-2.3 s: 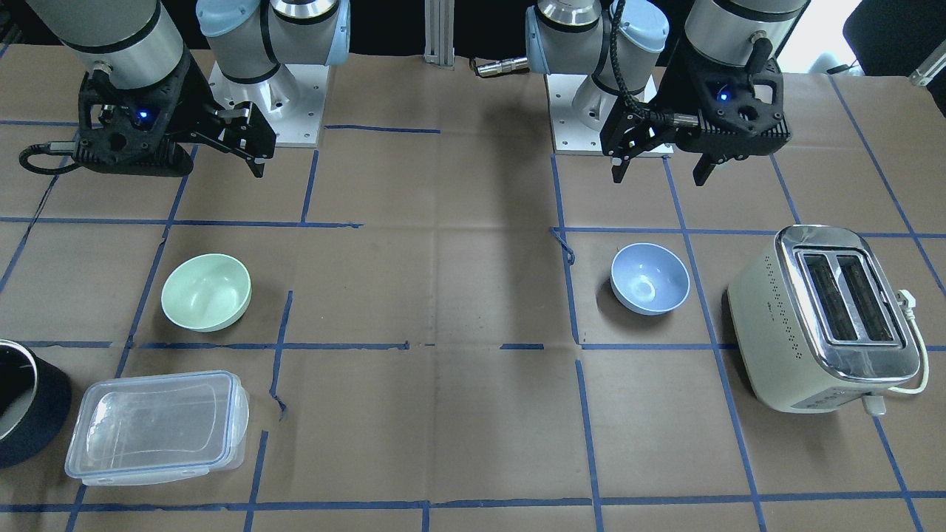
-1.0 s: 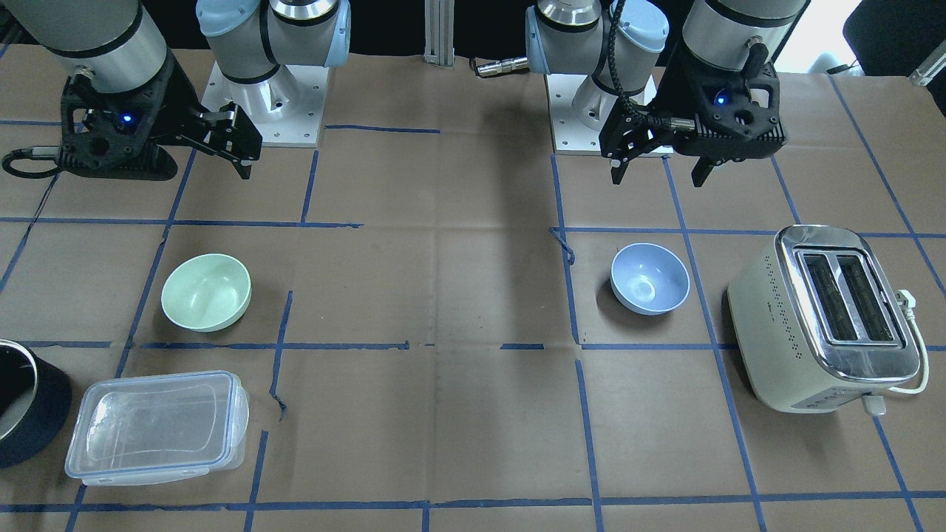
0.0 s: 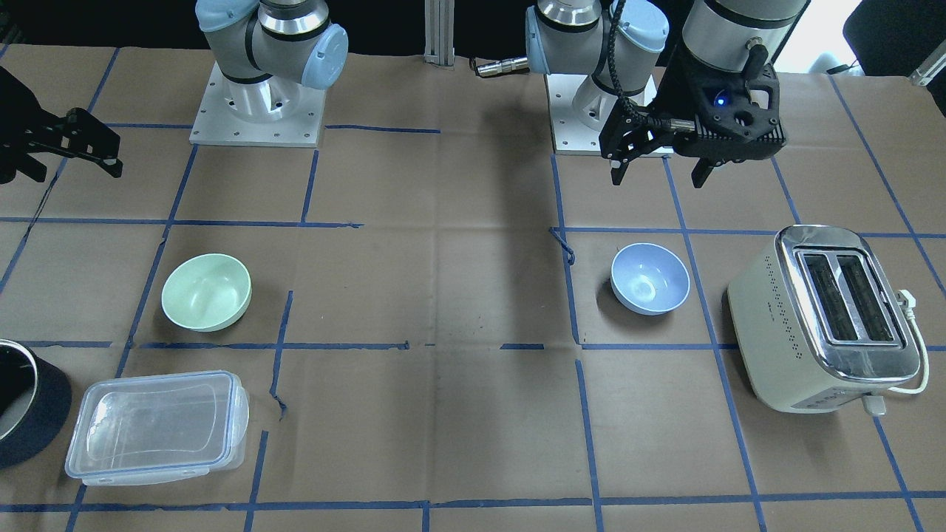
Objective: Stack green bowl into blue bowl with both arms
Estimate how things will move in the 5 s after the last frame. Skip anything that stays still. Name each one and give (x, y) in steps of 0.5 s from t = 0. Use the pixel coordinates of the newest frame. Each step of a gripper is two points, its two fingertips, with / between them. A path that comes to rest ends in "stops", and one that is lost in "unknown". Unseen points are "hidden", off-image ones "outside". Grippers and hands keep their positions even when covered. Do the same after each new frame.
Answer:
green bowl: (205, 293) (205, 293) (205, 293) (205, 293) (205, 293) (205, 293) (207, 292) (210, 290) (213, 288) (169, 265) (150, 249)
blue bowl: (649, 279) (649, 279) (649, 279) (649, 279) (649, 279) (649, 279) (644, 282) (633, 289) (621, 297) (520, 324) (464, 337)
robot's left gripper: (691, 183)/(618, 180) (692, 187)/(619, 184) (701, 207)/(632, 201) (686, 250)/(628, 247) (657, 271)/(607, 268) (639, 279)/(594, 276) (620, 281)/(605, 280) (610, 285)/(607, 285) (545, 307)/(542, 307) (438, 334)/(435, 334) (414, 329)/(411, 329)
robot's right gripper: (118, 181)/(48, 184) (130, 203)/(63, 204) (152, 231)/(91, 228) (183, 276)/(126, 275) (202, 284)/(148, 283) (208, 280)/(156, 279) (201, 282)/(162, 281) (186, 284)/(179, 284) (159, 289)/(156, 289) (106, 255)/(103, 255) (106, 229)/(103, 229)

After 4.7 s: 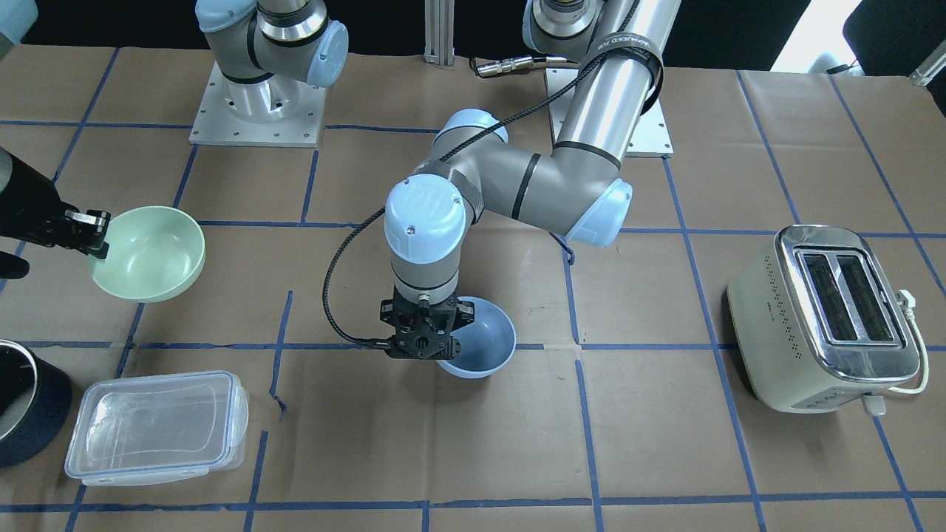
green bowl: (148, 254) (151, 244) (155, 234) (203, 241) (287, 262) (374, 273) (430, 284) (435, 314) (436, 327) stops
blue bowl: (473, 337) (457, 336) (442, 336) stops
robot's left gripper: (421, 333)/(418, 333) (408, 326)/(405, 326) (414, 323)/(390, 321) (484, 288)/(423, 282) (607, 198)/(539, 187) (652, 178)/(582, 168) (660, 188)/(589, 179) stops
robot's right gripper: (102, 237)/(99, 237) (108, 229)/(104, 229) (110, 229)/(106, 229) (113, 232)/(109, 232) (197, 255)/(193, 254) (343, 263)/(340, 263) (392, 282)/(390, 281) (398, 315)/(395, 315) (398, 317)/(395, 317) (409, 325)/(375, 320) (394, 283)/(331, 272)

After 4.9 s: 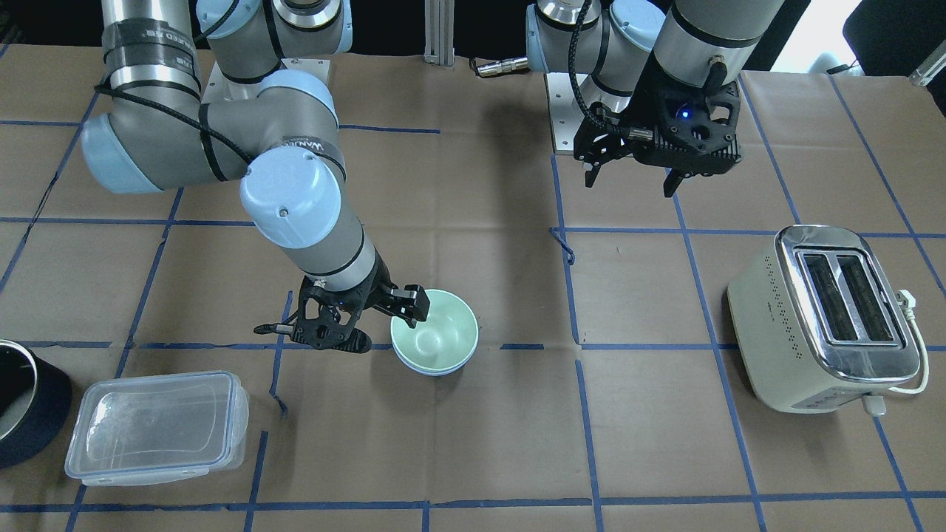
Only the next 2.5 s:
robot's right gripper: (403, 298)/(343, 287) (306, 214)/(235, 204) (257, 169)/(184, 158) (266, 174)/(194, 159) (279, 190)/(209, 177) (274, 194)/(204, 182)

